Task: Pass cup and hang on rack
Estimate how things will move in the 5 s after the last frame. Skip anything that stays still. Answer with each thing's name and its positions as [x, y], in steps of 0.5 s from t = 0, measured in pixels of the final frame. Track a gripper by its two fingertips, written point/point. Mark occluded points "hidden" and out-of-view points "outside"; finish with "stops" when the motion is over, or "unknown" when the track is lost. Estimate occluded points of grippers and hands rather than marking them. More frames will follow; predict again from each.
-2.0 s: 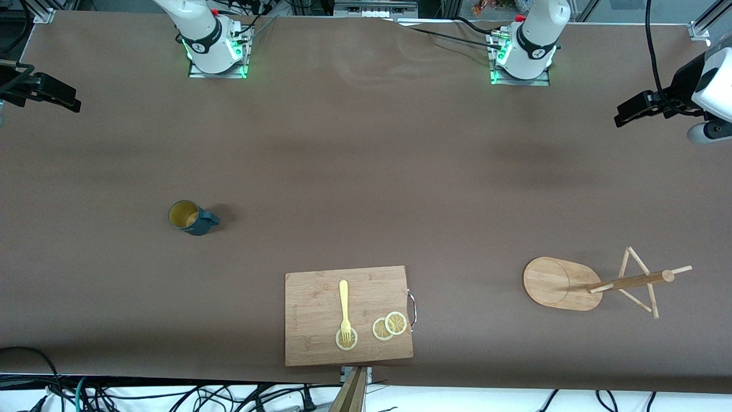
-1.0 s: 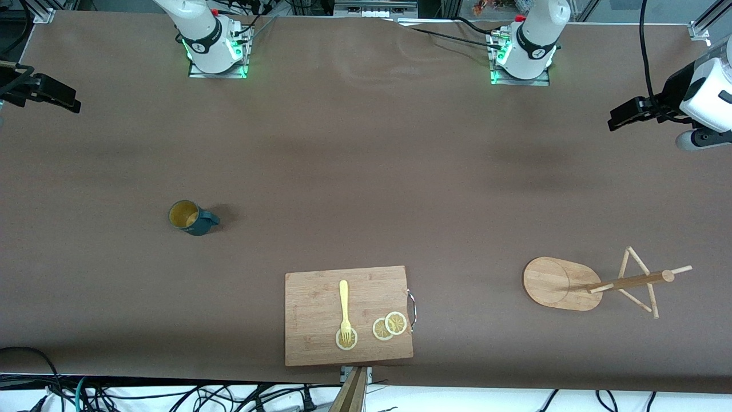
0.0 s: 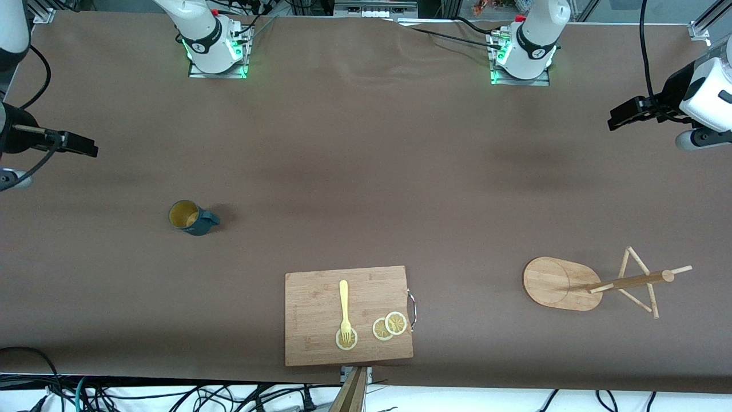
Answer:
teal mug with yellow interior: [192, 217] [192, 217] [192, 217] [192, 217] [192, 217] [194, 217] [208, 215] [278, 204] [348, 193] [394, 179] [411, 174]
robot's right gripper: [49, 146]/[94, 152] [81, 186]/[121, 191] [126, 212]/[160, 215] [142, 214]/[174, 216] [149, 215]/[180, 217] [167, 214]/[180, 214] [180, 216]/[181, 216] [238, 213]/[240, 213] [326, 192]/[327, 192] [384, 174]/[385, 174] [398, 164]/[400, 164]

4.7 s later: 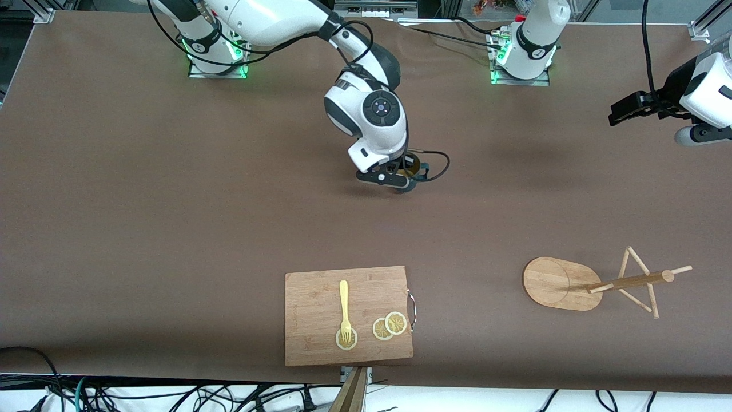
robot's left gripper: [611, 120]/[656, 114] [611, 120]/[656, 114] [612, 117]/[656, 111] [611, 110]/[655, 104] [610, 105]/[653, 98] [594, 119]/[635, 116] [570, 145]/[607, 146] [544, 152]/[575, 161] [527, 156]/[546, 175] [506, 159]/[517, 186] [472, 159]/[479, 187]
robot's right gripper: [391, 169]/[392, 169] [398, 165]/[403, 166] [383, 163]/[410, 168] [332, 171]/[368, 173] [223, 183]/[266, 179] [94, 173]/[142, 167] [4, 121]/[59, 124] stops

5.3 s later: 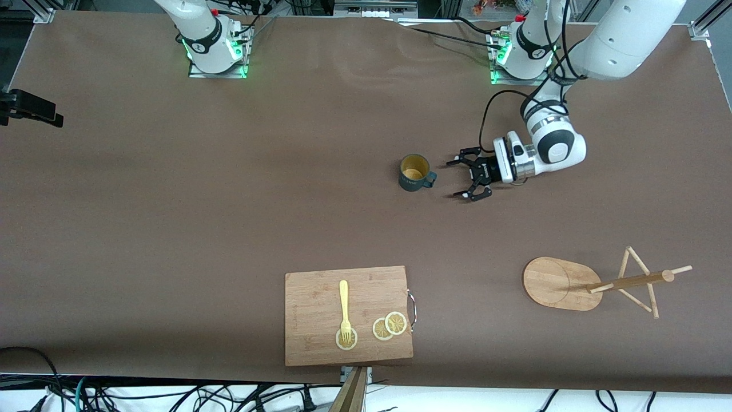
teal mug with yellow interior: [415, 173] [415, 173] [412, 173] [409, 176] [435, 189] [507, 192] [566, 186] [599, 197] [607, 212] [617, 226] [631, 234]
robot's left gripper: [447, 166]/[453, 195] [431, 174]/[436, 203] [422, 169]/[425, 195] [420, 180]/[420, 186] [446, 192]/[447, 198] [519, 190]/[521, 197] [581, 175]/[580, 182] [604, 187]/[600, 191] [613, 203]/[607, 205] [621, 211]/[615, 212] [628, 214]/[621, 215]

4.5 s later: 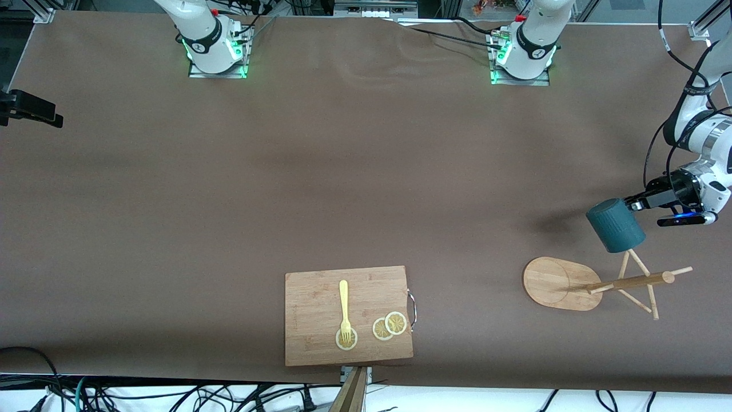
teal mug with yellow interior: [615, 225] [629, 233] [644, 241] [639, 246] [630, 251] [622, 255] stops
robot's left gripper: [621, 211]/[614, 212] [628, 214]/[621, 215] [648, 224]/[641, 225] [645, 231]/[638, 231] [651, 233]/[631, 233] [669, 225]/[639, 227] [705, 173]/[702, 181] [694, 135]/outside [629, 122]/[674, 126] [609, 139]/[653, 139] [628, 139]/[673, 140]

